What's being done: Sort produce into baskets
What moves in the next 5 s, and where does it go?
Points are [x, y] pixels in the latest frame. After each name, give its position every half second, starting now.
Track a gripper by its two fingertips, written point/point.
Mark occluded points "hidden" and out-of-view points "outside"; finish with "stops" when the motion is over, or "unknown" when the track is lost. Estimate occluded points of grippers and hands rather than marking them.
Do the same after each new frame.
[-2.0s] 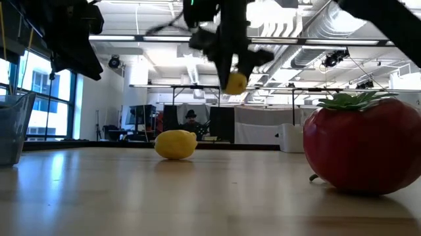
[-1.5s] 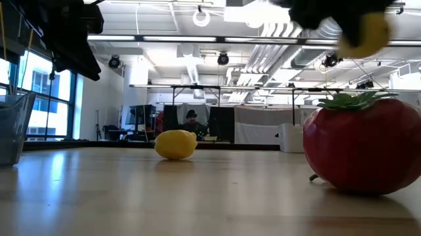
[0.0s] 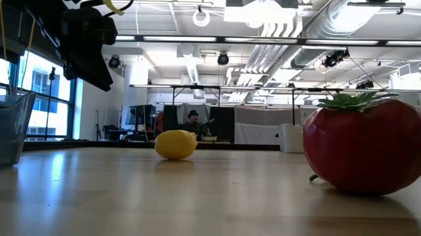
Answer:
robot's left gripper: [110, 90]/[112, 85] [111, 80]/[111, 79] [110, 70]/[110, 70] [110, 68]/[110, 68] [110, 68]/[110, 68] [109, 68]/[109, 68] outside outside outside outside outside
robot's right gripper: outside outside [379, 96]/[404, 99] [390, 127]/[404, 126] outside [413, 166]/[416, 167] [216, 38]/[216, 39] outside outside outside outside

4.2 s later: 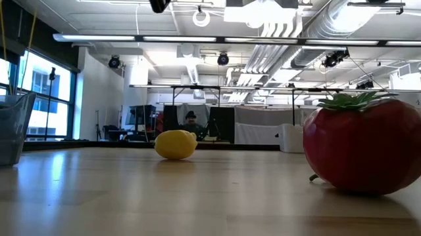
robot's right gripper: outside outside outside outside outside outside outside outside/[215, 10] [211, 6]/[219, 27] [200, 55]/[211, 73] [186, 108]/[196, 116]

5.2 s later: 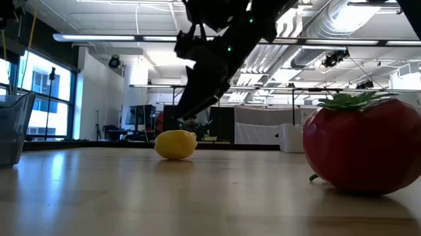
yellow lemon: [176, 144] [177, 145] [190, 107] [319, 38] hidden hidden hidden hidden hidden hidden hidden
robot's left gripper: outside outside outside [77, 42]/[72, 22] [98, 45]/[94, 28] [103, 46]/[101, 29] [107, 49]/[105, 33] [108, 50]/[105, 35] [108, 50]/[105, 36] [104, 56]/[101, 42] [104, 56]/[101, 42]
robot's right gripper: [177, 117]/[184, 119] [174, 148]/[176, 149] [180, 124]/[184, 131] [276, 33]/[288, 50] outside outside outside outside/[395, 93] outside/[406, 143] outside outside

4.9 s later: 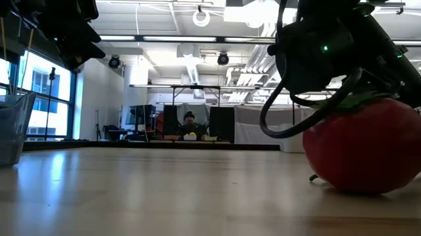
orange-red chili pepper: hidden hidden [138, 31] [68, 35] [5, 38] hidden hidden hidden hidden hidden hidden
robot's left gripper: [104, 55]/[101, 42] [104, 55]/[101, 42] [99, 33]/[95, 19] [99, 25]/[94, 11] [104, 32]/[102, 21] [104, 32]/[102, 21] [101, 27]/[99, 15] [102, 24]/[98, 13] [106, 19]/[103, 9] [114, 27]/[112, 18] [119, 40]/[119, 33]
robot's right gripper: outside outside [223, 70]/[223, 70] [79, 16]/[79, 16] outside outside/[6, 48] outside/[148, 8] outside outside outside/[260, 11] outside

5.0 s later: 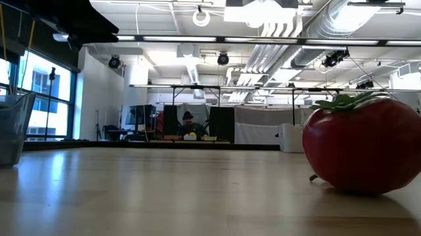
red tomato with green leaves: [364, 144] [364, 144] [365, 144] [370, 144] [369, 139] [345, 112] [321, 84] [278, 67] [294, 82] [321, 103] [326, 115]
robot's left gripper: [119, 40]/[119, 33] [117, 33]/[116, 22] [117, 29]/[114, 19] [116, 29]/[113, 20] [116, 29]/[113, 19] [115, 28]/[112, 18] [115, 28]/[112, 18] [115, 28]/[112, 17] [115, 30]/[111, 19] [113, 34]/[111, 22] [112, 33]/[109, 20]
robot's right gripper: outside outside outside/[359, 39] [370, 86]/[313, 98] [420, 128]/[343, 125] [417, 142]/[350, 137] [367, 109]/[327, 116] [248, 50]/[256, 57] [282, 82]/[292, 79] [320, 107]/[332, 102] [321, 118]/[336, 113]

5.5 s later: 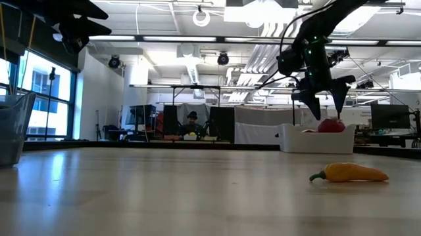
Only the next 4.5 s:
red tomato with green leaves: [332, 128] [337, 130] [329, 122] [337, 127] [339, 128] [338, 126] [338, 126] [340, 131] stops
white plastic basket: [317, 138] [320, 139] [325, 139] stops
robot's right gripper: [321, 120]/[340, 113] [330, 122]/[333, 121] [323, 116]/[323, 116] [329, 116]/[329, 116] [325, 115]/[336, 112] [343, 127]/[345, 126] [326, 101]/[330, 100] [292, 68]/[301, 71] [286, 23]/[287, 30] [358, 102]/[339, 110]

